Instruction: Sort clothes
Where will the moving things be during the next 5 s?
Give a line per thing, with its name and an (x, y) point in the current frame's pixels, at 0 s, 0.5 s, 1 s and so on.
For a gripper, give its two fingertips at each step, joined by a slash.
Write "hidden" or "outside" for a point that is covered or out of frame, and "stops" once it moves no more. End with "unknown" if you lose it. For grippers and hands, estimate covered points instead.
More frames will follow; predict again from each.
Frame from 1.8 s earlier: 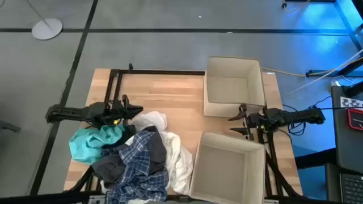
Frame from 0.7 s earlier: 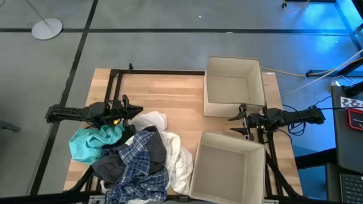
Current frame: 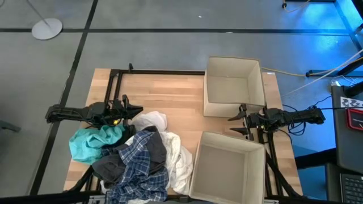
blue plaid shirt: (138, 173) (138, 173) (138, 173) (138, 173) (138, 173) (138, 173) (138, 173) (138, 173) (137, 171) (138, 161) (146, 147)
dark gray garment: (132, 158) (132, 158) (132, 158) (132, 158) (132, 158) (132, 158) (132, 158) (132, 158) (132, 156) (132, 150) (130, 143)
robot's right gripper: (229, 129)/(228, 121) (236, 121)/(234, 113) (244, 105)/(243, 97) (207, 108)/(208, 98) (167, 118)/(166, 108) (152, 135)/(149, 126) (147, 147)/(143, 138) (142, 145)/(139, 137) (138, 138)/(137, 137) (145, 102)/(145, 102) (176, 55)/(176, 54)

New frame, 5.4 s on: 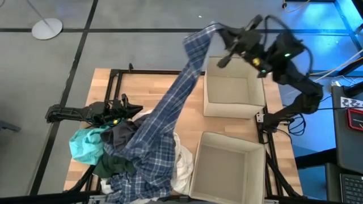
blue plaid shirt: (158, 135) (153, 151) (147, 163) (146, 164) (147, 163) (148, 163) (148, 162) (150, 161) (151, 160) (152, 158) (156, 149)
dark gray garment: (128, 135) (131, 136) (131, 136) (131, 136) (131, 136) (132, 136) (135, 135) (139, 133) (141, 131) (140, 130) (140, 127)
robot's right gripper: (218, 22)/(219, 22) (180, 79)/(180, 78) (160, 131)/(160, 131) (154, 150)/(154, 149) (156, 161)/(152, 145) (155, 167)/(151, 150) (165, 159)/(160, 144) (162, 152)/(160, 137) (157, 144)/(157, 139) (157, 142)/(157, 141) (161, 127)/(161, 126)

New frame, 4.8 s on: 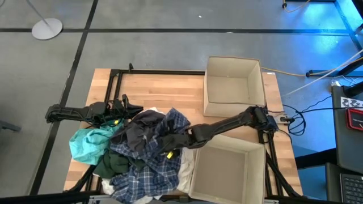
blue plaid shirt: (153, 157) (162, 138) (174, 101) (193, 68) (217, 43) (227, 51) (226, 71) (227, 75) stops
dark gray garment: (140, 129) (140, 123) (147, 119) (160, 120) (173, 123) (176, 126) stops
robot's right gripper: (160, 135)/(160, 134) (164, 113)/(165, 112) (179, 68)/(179, 67) (205, 28)/(206, 27) outside (247, 5)/(248, 5) (241, 44)/(241, 44) (235, 72)/(236, 71) (235, 78)/(239, 75) (224, 67)/(228, 61) (196, 88)/(197, 78)

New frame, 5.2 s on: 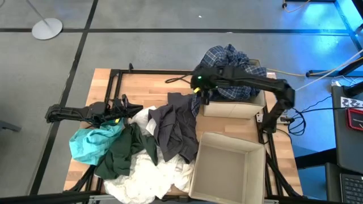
blue plaid shirt: (228, 75) (228, 74) (228, 74) (230, 73) (234, 72) (233, 74) (233, 76) (233, 76) (233, 77) (234, 78) (237, 77)
robot's right gripper: (196, 93)/(197, 84) (200, 97)/(201, 88) (199, 87)/(199, 87) (223, 47)/(224, 47) (246, 57)/(246, 57) (240, 80)/(240, 80) (242, 79)/(246, 75) (222, 59)/(229, 52) (199, 70)/(203, 61) (205, 75)/(208, 66) (207, 79)/(209, 70)

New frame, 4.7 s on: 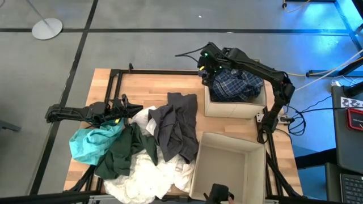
robot's right gripper: (202, 77)/(205, 68) (210, 75)/(212, 67) (215, 63)/(215, 63) (230, 47)/(230, 47) (245, 47)/(245, 46) (241, 51)/(242, 50) (237, 70)/(237, 70) (238, 77)/(239, 77) (241, 70)/(248, 64) (211, 70)/(215, 61) (180, 91)/(182, 80)

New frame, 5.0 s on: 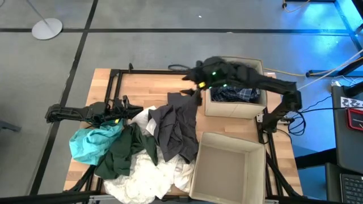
robot's left gripper: (143, 109)/(143, 110) (143, 117)/(143, 117) (143, 121)/(143, 122) (144, 121)/(143, 122) (144, 121)/(143, 122) (142, 114)/(141, 117) (143, 103)/(142, 114) (136, 125)/(136, 134) (121, 137)/(125, 145) (120, 143)/(124, 150) (136, 142)/(138, 149)
robot's right gripper: (180, 91)/(182, 80) (165, 107)/(165, 95) (158, 125)/(157, 112) (153, 138)/(152, 125) (153, 145)/(152, 134) (154, 146)/(153, 134) (157, 141)/(156, 130) (162, 141)/(161, 130) (161, 141)/(160, 130) (161, 143)/(159, 132) (157, 149)/(154, 138)

